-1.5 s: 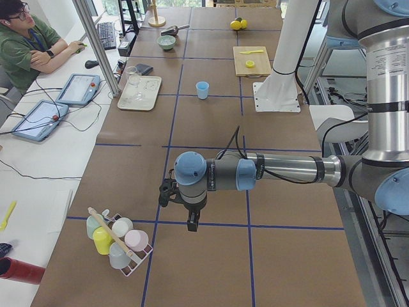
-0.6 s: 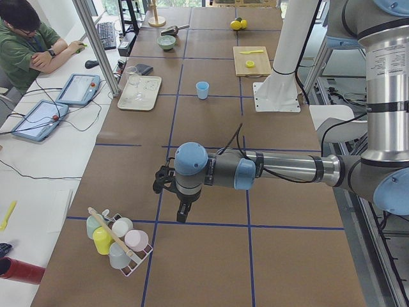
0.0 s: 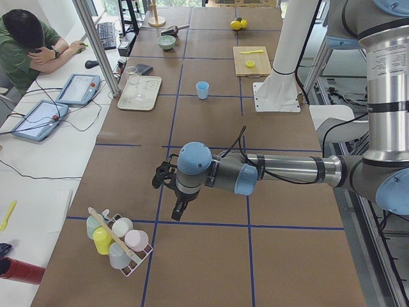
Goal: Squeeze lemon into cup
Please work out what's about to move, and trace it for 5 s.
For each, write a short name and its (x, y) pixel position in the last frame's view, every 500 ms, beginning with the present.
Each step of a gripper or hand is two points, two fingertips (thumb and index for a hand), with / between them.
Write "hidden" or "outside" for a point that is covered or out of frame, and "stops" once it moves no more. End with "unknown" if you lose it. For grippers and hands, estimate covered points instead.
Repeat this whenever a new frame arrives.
robot's left gripper: (178, 216)/(188, 194) (178, 216)/(189, 195) (178, 216)/(189, 194) (178, 214)/(188, 193) (176, 212)/(187, 191) (176, 211)/(187, 190) stops
robot's right gripper: (207, 5)/outside (205, 11)/(201, 6) (214, 24)/(209, 21) (229, 39)/(225, 33) (241, 54)/(239, 47) (247, 62)/(245, 55) (249, 65)/(246, 59) (251, 67)/(248, 60) stops

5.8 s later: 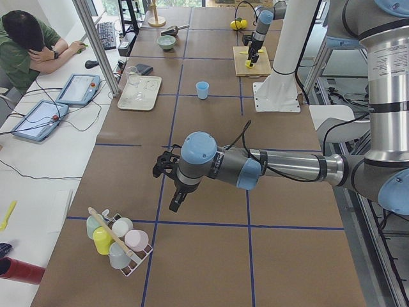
yellow lemon slice: (249, 63) (247, 62) (242, 62) (233, 62) (224, 63) (214, 71) (205, 79) hidden hidden hidden hidden
robot's left gripper: (175, 207)/(187, 187) (175, 208)/(187, 187) (175, 208)/(187, 188) (176, 209)/(187, 188) (176, 209)/(187, 189) (176, 210)/(187, 189) (176, 210)/(187, 189) (176, 210)/(187, 189) (176, 210)/(187, 189) (168, 203)/(180, 183) (138, 180)/(157, 166)
robot's right gripper: (251, 67)/(249, 63) (249, 64)/(247, 60) (243, 60)/(242, 58) (237, 60)/(237, 59) (224, 61)/(224, 60) (209, 69)/(209, 67) (201, 79)/(201, 77) (204, 84)/(205, 79) (204, 83)/(205, 73) (191, 58)/(189, 49) (185, 28)/(183, 21)

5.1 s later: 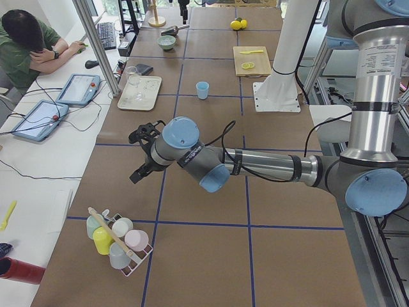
steel muddler with black tip: hidden hidden (200, 164) (200, 164) (200, 164) (199, 161) (199, 158) (192, 145) (176, 116) (176, 93) (181, 79)
hand on the left: (36, 50)/(29, 54) (36, 50)/(30, 54) (36, 51)/(30, 54) (36, 51)/(30, 54) (37, 49)/(30, 53) (39, 41)/(32, 46) (41, 32)/(33, 38) (43, 27)/(34, 34) stops
robot's left gripper: (136, 178)/(155, 164) (147, 168)/(159, 152) (164, 170)/(169, 156) (173, 171)/(175, 161) (180, 168)/(182, 158) (183, 169)/(185, 160) (184, 165)/(184, 161) (176, 150)/(178, 146) (160, 107)/(164, 105) (161, 79)/(165, 76) (171, 56)/(176, 54)
robot's right gripper: (186, 24)/(183, 16) (198, 8)/(197, 1) (204, 2)/outside stops

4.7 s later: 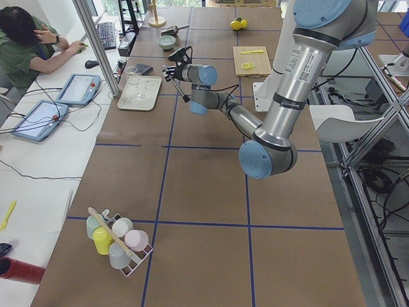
steel muddler with black tip: (176, 84) (184, 76) (191, 68) (195, 73) (198, 79) (199, 77) (194, 77) (186, 78) (182, 86) (187, 112) (191, 139)
hand on the left: (42, 26)/(33, 31) (42, 26)/(33, 31) (42, 26)/(33, 31) (42, 26)/(33, 31) (42, 26)/(33, 31) (42, 26)/(33, 31) (42, 26)/(33, 31) (42, 26)/(33, 30) (42, 26)/(35, 30) (46, 27)/(41, 31) (49, 28)/(46, 31)
robot's left gripper: (165, 69)/(169, 67) (175, 53)/(180, 50) (183, 53)/(187, 51) (188, 59)/(191, 57) (189, 67)/(193, 64) (191, 67)/(195, 65) (189, 53)/(193, 50) (178, 49)/(181, 47) (168, 75)/(172, 74) (164, 111)/(167, 109) (171, 142)/(174, 139)

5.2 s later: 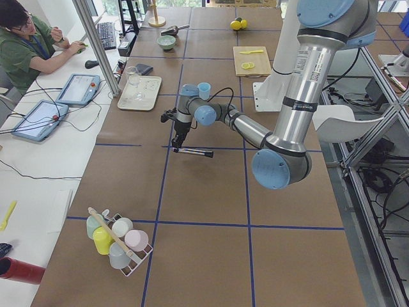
steel muddler with black tip: (193, 152) (196, 156) (198, 160) (199, 163) (199, 163) (199, 163) (199, 163) hidden hidden hidden hidden
hand on the left: (50, 29)/(49, 31) (50, 25)/(49, 28) (50, 22)/(48, 24) (43, 17)/(34, 22) (41, 12)/(29, 16) (40, 11)/(30, 14) (39, 10)/(31, 13) (39, 9)/(30, 12) (39, 8)/(31, 10) (43, 7)/(36, 9) (44, 17)/(39, 21)
robot's left gripper: (176, 152)/(178, 149) (181, 158)/(183, 154) (182, 164)/(183, 161) (181, 167)/(184, 157) (166, 162)/(174, 149) (143, 187)/(157, 172) (161, 213)/(172, 192) (171, 222)/(179, 198) (174, 225)/(182, 202) stops

